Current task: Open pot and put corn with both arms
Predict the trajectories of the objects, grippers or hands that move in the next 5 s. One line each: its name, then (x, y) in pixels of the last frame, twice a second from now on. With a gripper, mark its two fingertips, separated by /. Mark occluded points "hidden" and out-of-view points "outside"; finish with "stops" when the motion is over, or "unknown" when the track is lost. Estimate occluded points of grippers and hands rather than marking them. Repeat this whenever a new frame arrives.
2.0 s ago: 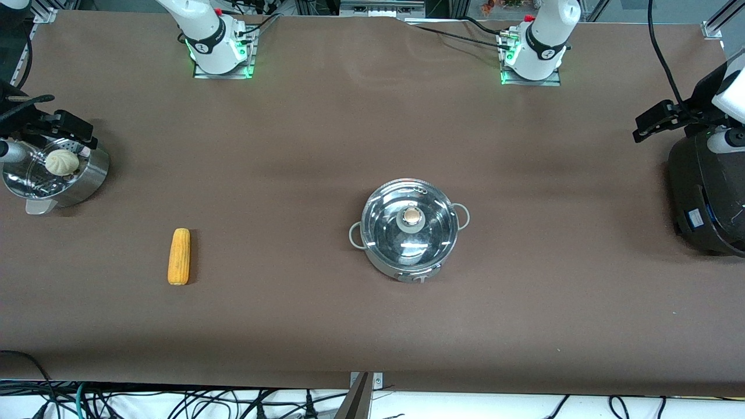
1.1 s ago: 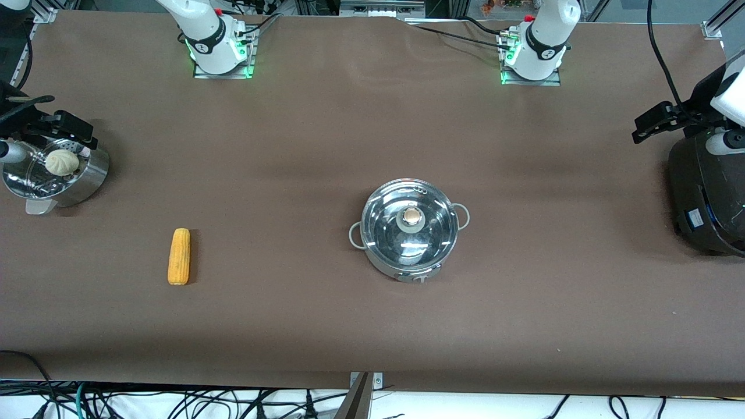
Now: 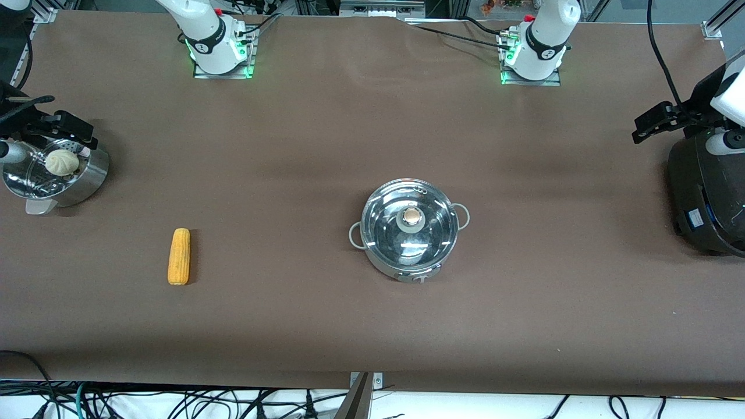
yellow corn cob: (179, 256) (179, 256) (179, 256) (179, 256) (179, 256) (179, 256) (179, 256) (180, 256) (172, 255) (160, 245) (174, 241)
robot's left gripper: (635, 138)/(683, 134) (631, 141)/(678, 137) (619, 149)/(664, 146) (538, 156)/(579, 154) (443, 187)/(481, 179) (403, 207)/(439, 197) (393, 214)/(427, 205) (395, 221)/(428, 212) (399, 221)/(424, 214) stops
robot's right gripper: (47, 144)/(93, 145) (46, 144)/(93, 145) (60, 166)/(104, 167) (98, 215)/(136, 215) (130, 242)/(164, 243) (158, 255)/(189, 254) (169, 254)/(195, 253) (176, 254)/(190, 254) (169, 253)/(180, 252) (153, 241)/(166, 239) (168, 239)/(181, 237)

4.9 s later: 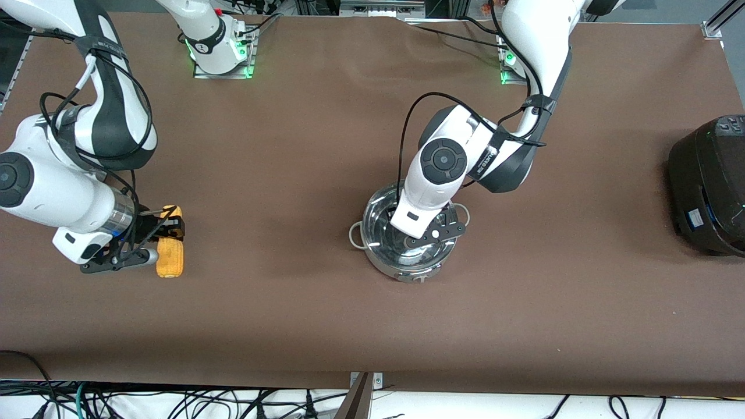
yellow corn cob: (170, 242) (188, 239) (260, 228) (341, 226) (397, 220) (403, 222) (407, 228) (408, 232) (403, 234) stops
glass pot lid with knob: (410, 221) (423, 211) (478, 220) (558, 222) (573, 213) (564, 215) stops
robot's left gripper: (402, 221)/(420, 216) (413, 205)/(431, 200) (470, 214)/(491, 211) (561, 213)/(582, 213) (572, 206)/(590, 207) (561, 209)/(578, 209) (558, 210)/(582, 210) (591, 211)/(627, 211) (642, 184)/(687, 184) (646, 172)/(694, 173) (649, 167)/(697, 168)
robot's right gripper: (166, 239)/(179, 237) (179, 238)/(192, 235) (256, 223)/(269, 222) (342, 224)/(355, 223) (393, 219)/(405, 217) (400, 221)/(412, 219) (395, 223)/(417, 220) (377, 221)/(411, 216) (275, 212)/(317, 208) (141, 207)/(187, 208) (38, 182)/(81, 184)

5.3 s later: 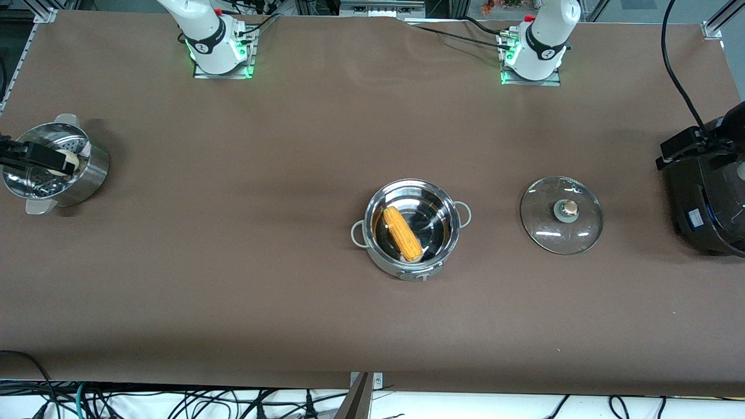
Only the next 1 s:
robot's right gripper: (27, 166)/(71, 171) (28, 145)/(73, 148) (34, 146)/(81, 149)

